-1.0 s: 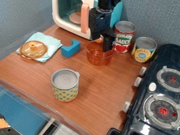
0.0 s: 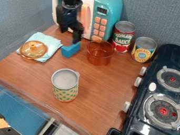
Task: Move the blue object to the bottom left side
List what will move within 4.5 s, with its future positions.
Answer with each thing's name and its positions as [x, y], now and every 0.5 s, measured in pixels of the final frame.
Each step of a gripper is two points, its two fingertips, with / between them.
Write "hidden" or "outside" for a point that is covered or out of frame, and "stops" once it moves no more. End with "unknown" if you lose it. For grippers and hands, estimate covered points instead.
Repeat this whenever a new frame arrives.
blue arch block: [71, 49] [71, 48] [75, 47] [75, 47] [71, 43] [63, 35] [41, 39] [20, 48] [16, 60] [15, 65]
black robot gripper: [63, 32]/[75, 43] [58, 39]/[70, 49] [62, 48]/[73, 57] [61, 49]/[71, 57] [59, 48]/[67, 54] [50, 42]/[61, 46] [28, 49]/[41, 53] [6, 60]/[21, 63] [2, 71]/[15, 74] [0, 74]/[15, 80]

